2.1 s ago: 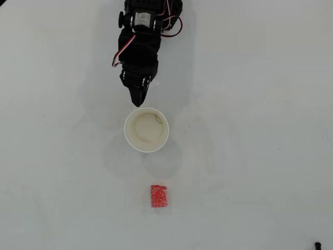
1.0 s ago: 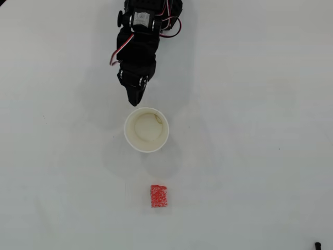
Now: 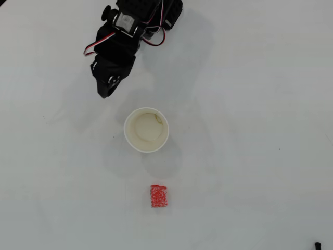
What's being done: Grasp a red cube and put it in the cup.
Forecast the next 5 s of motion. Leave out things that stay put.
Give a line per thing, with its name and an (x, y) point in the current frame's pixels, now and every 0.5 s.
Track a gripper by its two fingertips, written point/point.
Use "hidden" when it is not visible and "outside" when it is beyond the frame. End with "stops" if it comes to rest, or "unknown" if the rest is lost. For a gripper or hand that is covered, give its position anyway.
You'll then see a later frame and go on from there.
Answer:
white paper cup: (147, 130) (147, 130) (147, 130) (147, 130) (150, 130) (155, 129) stops
gripper: (108, 96)/(108, 96) (90, 112)/(90, 112) (82, 137)/(82, 137) (91, 141)/(91, 141) (105, 153)/(105, 153) (119, 163)/(119, 163) (127, 183)/(127, 183) (137, 197)/(137, 197) (152, 205)/(152, 205) (176, 200)/(182, 201) (167, 197)/(193, 201)

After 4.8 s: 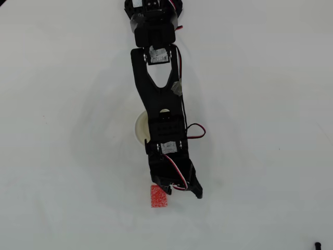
red cube: (159, 196) (159, 194) (159, 186) (158, 186) (151, 188) (142, 191) (139, 191) stops
gripper: (174, 198)/(199, 201) (164, 194)/(189, 198) (173, 187)/(198, 190) (172, 187)/(197, 191) (165, 186)/(189, 190) (156, 188)/(180, 194) (150, 181)/(174, 188) (153, 185)/(178, 191) (164, 198)/(190, 203) (155, 206)/(181, 211) (125, 204)/(149, 213)

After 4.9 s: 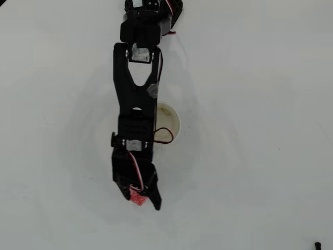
red cube: (138, 191) (138, 191) (141, 194) (144, 196) (144, 196) (147, 195) (143, 195) (136, 200) (135, 191) (140, 172) (148, 157)
gripper: (132, 204)/(156, 213) (122, 204)/(146, 214) (128, 201)/(151, 210) (135, 201)/(160, 208) (135, 205)/(159, 211) (140, 193)/(163, 199) (140, 193)/(151, 196) (133, 201)/(144, 204) (130, 193)/(143, 196) (141, 176)/(154, 178) (147, 160)/(160, 162)

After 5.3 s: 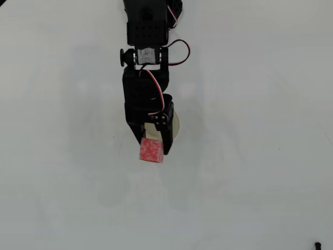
red cube: (151, 150) (155, 139) (159, 131) (160, 129) (161, 127) (162, 125) (158, 124) stops
gripper: (149, 155)/(162, 156) (152, 145)/(165, 146) (156, 138)/(169, 139) (156, 135)/(169, 135) (156, 134)/(173, 134) (154, 128)/(183, 130) (156, 121)/(182, 128) (147, 124)/(166, 138) (131, 123)/(145, 140) (118, 114)/(118, 114) (128, 106)/(128, 106)

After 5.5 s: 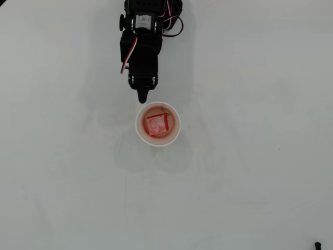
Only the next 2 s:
gripper: (142, 102)/(142, 102) (148, 99)/(148, 99) (148, 99)/(148, 99) (152, 100)/(152, 100) (151, 100)/(151, 100)

